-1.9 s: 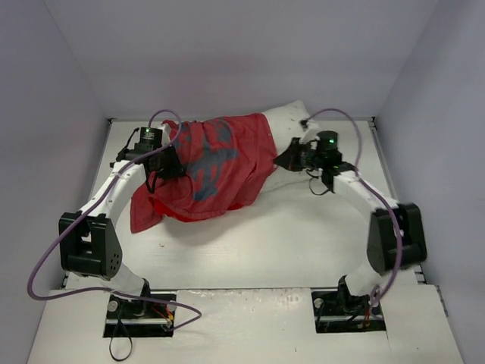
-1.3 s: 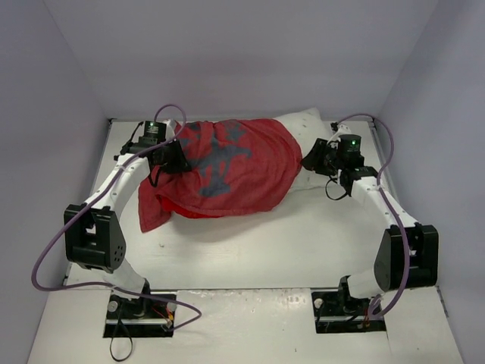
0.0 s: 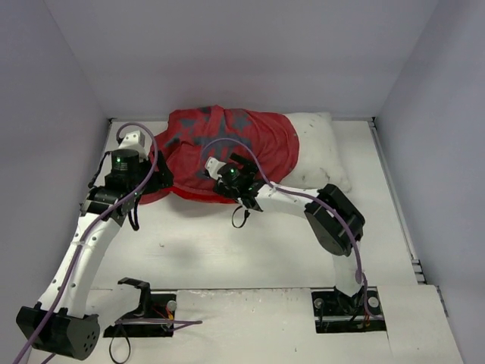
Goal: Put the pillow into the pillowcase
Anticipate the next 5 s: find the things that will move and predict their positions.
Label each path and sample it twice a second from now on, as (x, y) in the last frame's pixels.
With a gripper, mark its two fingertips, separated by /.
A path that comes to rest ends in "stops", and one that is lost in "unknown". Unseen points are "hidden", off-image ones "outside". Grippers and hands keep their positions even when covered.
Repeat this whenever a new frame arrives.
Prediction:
white pillow: (264, 154) (254, 156) (251, 177) (263, 174) (271, 165) (271, 167) stops
red printed pillowcase: (222, 155) (214, 151) (198, 165) (208, 159) stops
left gripper: (170, 185)/(174, 180) (167, 181)/(171, 176) (171, 145)/(176, 141) (164, 139)/(182, 137) (223, 159)/(240, 164) (246, 151)/(261, 156) (256, 152)/(271, 160) (252, 151)/(265, 156) (254, 152)/(259, 153) (246, 152)/(251, 152) (245, 155)/(249, 155)
right gripper: (216, 190)/(233, 155) (210, 159)/(214, 156) (222, 139)/(226, 140) (267, 118)/(287, 124) (292, 128)/(311, 131) (295, 166)/(312, 171) (292, 169)/(310, 174) (290, 167)/(308, 172) (278, 163)/(286, 169) (260, 158)/(269, 165) (277, 169)/(295, 171)

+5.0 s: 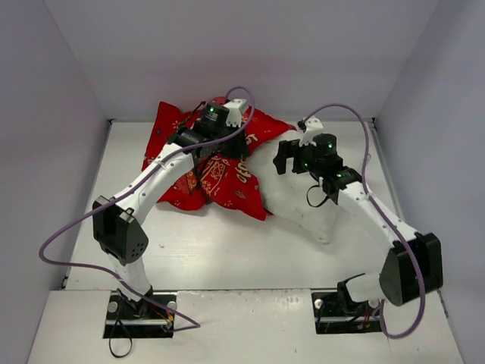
white pillow: (271, 169) (262, 169) (253, 178) (247, 183) (246, 183) (239, 181) (232, 181) (230, 181) (229, 181) (232, 185) (230, 200)
red printed pillowcase: (211, 156) (210, 158) (203, 180) (197, 195) (195, 193) (197, 181) (197, 176) (196, 176) (194, 176) (197, 184) (191, 208)
left gripper: (243, 156)/(248, 155) (273, 140)/(278, 139) (251, 153)/(262, 152) (234, 156)/(249, 154) (246, 156)/(252, 155) (271, 152)/(276, 151) (265, 155)/(277, 155) (244, 183)/(261, 189) (247, 196)/(253, 198) (281, 180)/(286, 178) (250, 167)/(264, 166)
right gripper: (277, 171)/(296, 172) (276, 149)/(281, 153) (264, 164)/(275, 166) (259, 170)/(274, 172) (277, 167)/(285, 172) (279, 175)/(284, 180) (276, 180)/(282, 184) (275, 180)/(281, 185) (273, 179)/(279, 184) (285, 171)/(290, 177) (279, 171)/(292, 178)

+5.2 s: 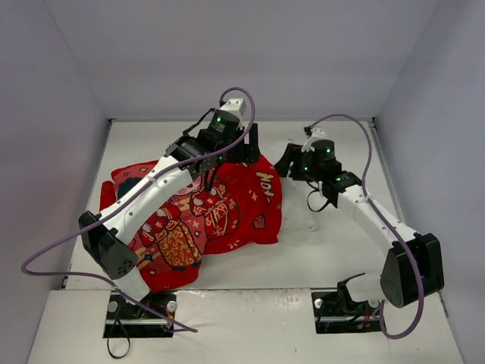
white pillow: (229, 205) (228, 205) (226, 207) (218, 219) (218, 218) (219, 213) (218, 202) (214, 197) (214, 196) (215, 198) (221, 206)
red printed pillowcase: (189, 217) (188, 217) (184, 216) (177, 222) (178, 222) (181, 215) (188, 200) (179, 197) (177, 198) (179, 201) (187, 212)
left gripper: (239, 162)/(256, 162) (247, 157)/(263, 159) (248, 164)/(263, 167) (239, 170)/(253, 173) (246, 171)/(261, 175) (269, 165)/(274, 166) (274, 160)/(283, 159) (245, 170)/(262, 170) (255, 199)/(267, 202) (260, 196)/(268, 198) (236, 200)/(252, 204)
right gripper: (277, 171)/(293, 178) (278, 167)/(292, 173) (275, 179)/(282, 187) (273, 198)/(282, 208) (272, 197)/(281, 208) (275, 199)/(280, 206) (275, 193)/(280, 199) (271, 184)/(277, 191) (273, 182)/(278, 187) (273, 180)/(278, 185) (278, 179)/(284, 185)

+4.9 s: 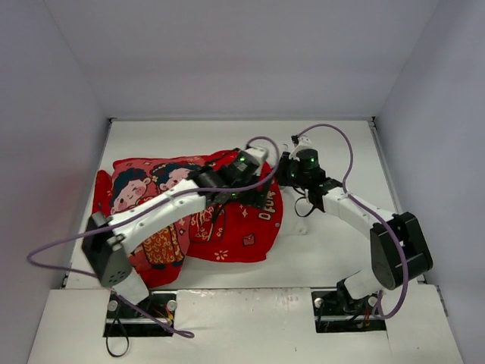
white pillow: (220, 206) (225, 207) (230, 196) (232, 195) (237, 198) (222, 190) (251, 190) (264, 190) stops
red printed pillowcase: (186, 212) (190, 212) (203, 191) (202, 188) (201, 187) (184, 175) (212, 166) (224, 162) (222, 162) (222, 162) (220, 160)
left gripper: (246, 202)/(262, 208) (205, 191)/(221, 192) (204, 153)/(221, 152) (168, 187)/(184, 182) (155, 199)/(167, 192) (140, 159)/(151, 153) (163, 151)/(178, 146) (224, 164)/(240, 168) (253, 189)/(272, 169) (261, 197)/(283, 173) (257, 184)/(272, 166)
right gripper: (276, 179)/(281, 184) (286, 177)/(291, 187) (280, 188)/(280, 188) (240, 192)/(234, 172) (189, 226)/(209, 232) (184, 172)/(190, 177) (247, 153)/(258, 160) (277, 135)/(296, 142) (300, 173)/(319, 180) (304, 183)/(324, 191) (298, 188)/(319, 195)

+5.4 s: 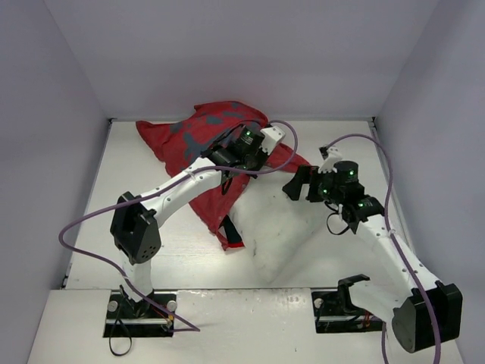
white pillow: (262, 191) (239, 180) (223, 172) (223, 172) (220, 172) (217, 171) (219, 158) (204, 164) (201, 162) (199, 162) (194, 163)
red printed pillowcase: (217, 158) (214, 164) (202, 160) (201, 160) (201, 160) (201, 160) (205, 148) (194, 157) (190, 156) (187, 155) (186, 157)
left gripper: (254, 176)/(259, 171) (279, 181)/(285, 177) (259, 187)/(265, 185) (222, 185)/(238, 189) (234, 217)/(250, 194) (238, 209)/(244, 202) (268, 178)/(275, 174) (254, 211)/(261, 206) (237, 227)/(250, 207) (225, 234)/(240, 205) (235, 221)/(244, 209)
right gripper: (287, 194)/(311, 200) (278, 183)/(283, 187) (265, 179)/(268, 183) (276, 180)/(298, 186) (272, 214)/(295, 216) (262, 211)/(274, 216) (270, 183)/(274, 188) (261, 199)/(265, 203) (257, 195)/(261, 199) (254, 192)/(258, 196) (259, 186)/(263, 191)

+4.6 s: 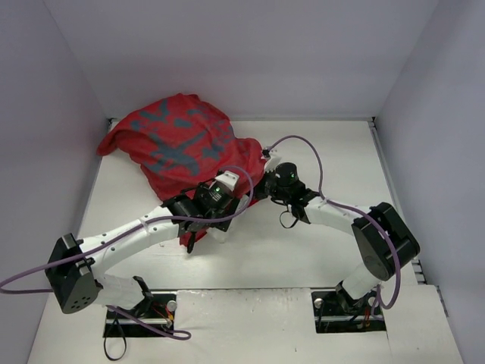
white pillow: (199, 162) (193, 163) (182, 182) (181, 187) (185, 187) (192, 190) (192, 190) (193, 190) (212, 192) (226, 187) (229, 184)
red printed pillowcase: (187, 155) (185, 157) (168, 183) (168, 190) (170, 190) (178, 193) (178, 193) (179, 192) (203, 180) (221, 178) (226, 177)
left gripper: (224, 231)/(237, 202) (239, 217)/(246, 211) (259, 240)/(268, 238) (221, 201)/(236, 201) (228, 177)/(243, 180) (229, 204)/(246, 178) (170, 182)/(187, 173) (152, 196)/(168, 187) (177, 154)/(192, 150) (165, 169)/(181, 162) (171, 199)/(189, 193)
right gripper: (254, 192)/(258, 196) (261, 184)/(264, 189) (256, 181)/(261, 186) (270, 173)/(284, 180) (277, 174)/(294, 181) (268, 181)/(286, 188) (220, 193)/(235, 206) (196, 210)/(219, 220) (199, 194)/(205, 200) (183, 199)/(202, 220) (203, 172)/(214, 195)

